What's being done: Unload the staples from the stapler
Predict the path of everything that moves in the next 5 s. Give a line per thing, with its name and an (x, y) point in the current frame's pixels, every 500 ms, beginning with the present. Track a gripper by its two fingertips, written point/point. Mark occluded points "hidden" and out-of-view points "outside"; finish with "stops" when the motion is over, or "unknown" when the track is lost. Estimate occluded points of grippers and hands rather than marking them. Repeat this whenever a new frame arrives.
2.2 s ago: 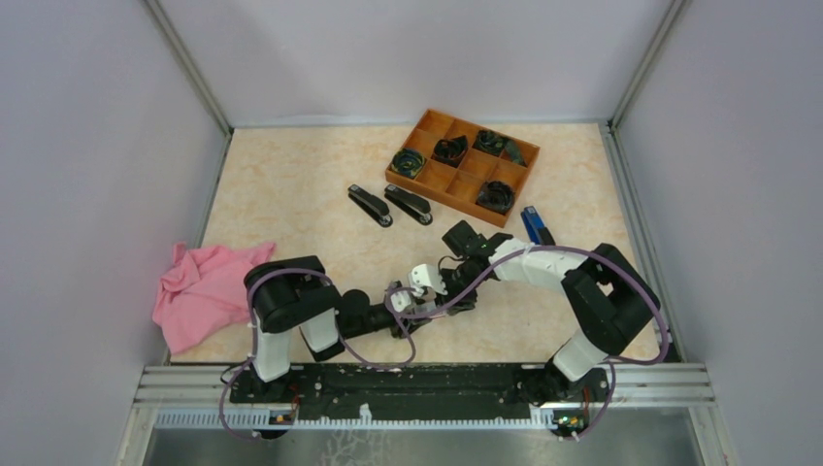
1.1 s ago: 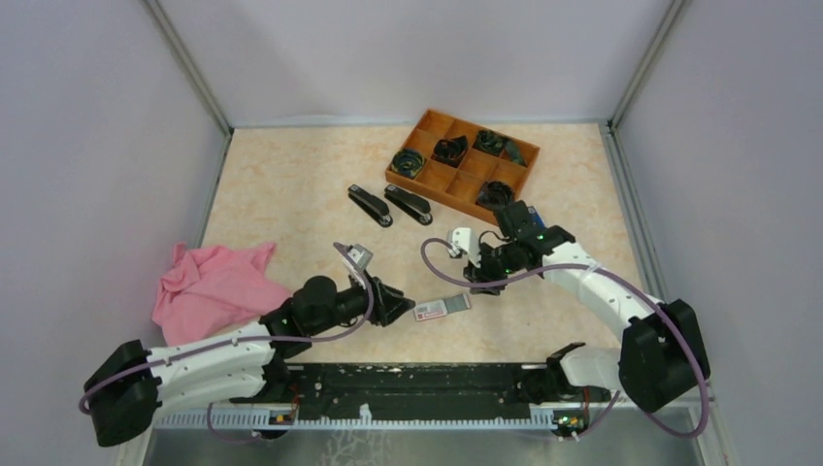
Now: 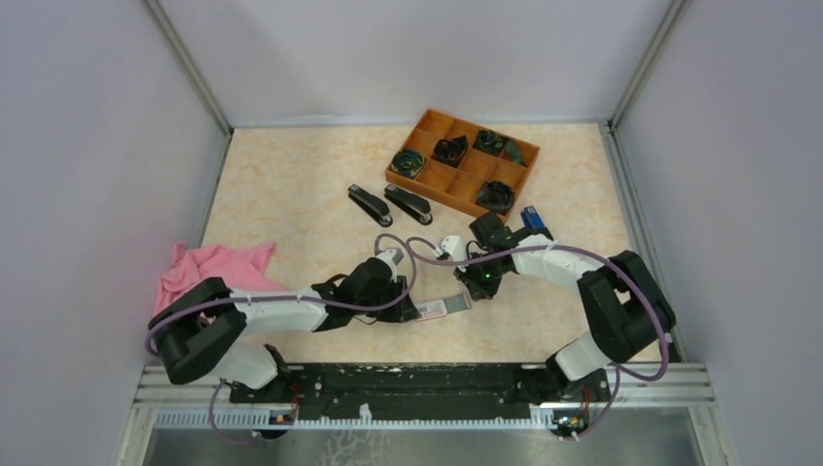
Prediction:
robot's left gripper: (409, 312)/(417, 313) (416, 312)/(420, 312) (418, 312)/(421, 312) (405, 313)/(415, 314) (396, 300)/(410, 324) (410, 297)/(419, 331) (417, 300)/(423, 325) (420, 306)/(425, 325) stops
robot's right gripper: (473, 298)/(473, 298) (468, 299)/(468, 298) (467, 299)/(467, 298) (468, 297)/(469, 296) (467, 318)/(457, 281) (460, 322)/(447, 288) (460, 320)/(449, 287) (461, 318)/(453, 292) (460, 315)/(454, 296) stops

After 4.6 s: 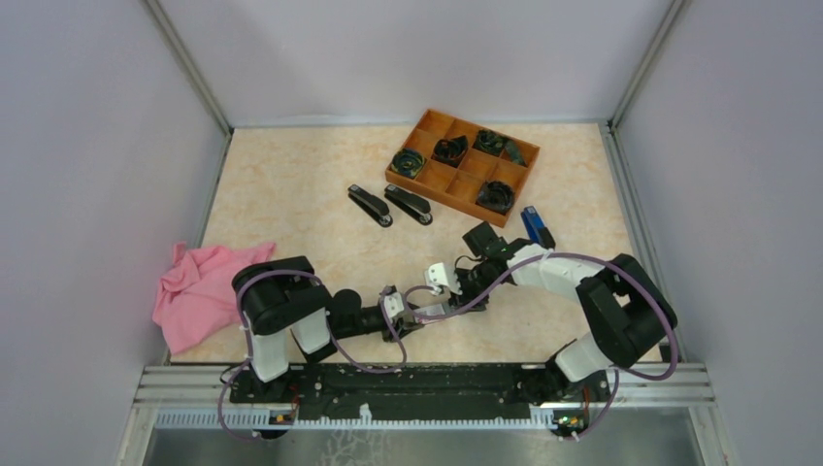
robot's left gripper: (420, 310)/(424, 325) (419, 309)/(424, 324) (420, 309)/(425, 323) (421, 308)/(426, 323) (422, 306)/(428, 320) (423, 305)/(429, 319) (423, 305)/(429, 319) (426, 303)/(433, 317) (428, 302)/(435, 316) (421, 294)/(436, 318) (418, 288)/(433, 302)
robot's right gripper: (458, 312)/(454, 298) (455, 312)/(453, 299) (452, 316)/(449, 297) (456, 291)/(458, 276) (467, 295)/(470, 290) (464, 299)/(466, 297) (462, 298)/(463, 297) (457, 299)/(458, 298) (456, 299)/(456, 299) (455, 297)/(458, 295) (460, 288)/(460, 288)

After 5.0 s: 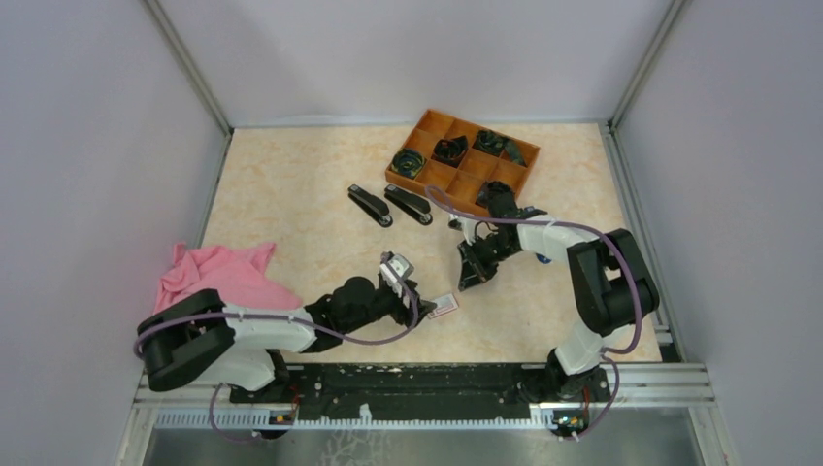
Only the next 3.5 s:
robot's left gripper: (417, 284)/(435, 303) (412, 322)/(412, 322) (427, 317)/(427, 317) (425, 315)/(427, 316) (403, 304)/(424, 318) (399, 258)/(423, 281) (358, 204)/(388, 229) (348, 204)/(377, 231)
robot's right gripper: (460, 288)/(460, 288) (458, 296)/(458, 296) (455, 300)/(455, 299) (456, 297)/(457, 297) (461, 277)/(461, 276) (465, 256)/(473, 223) (495, 191)/(531, 149) (510, 176)/(554, 149)

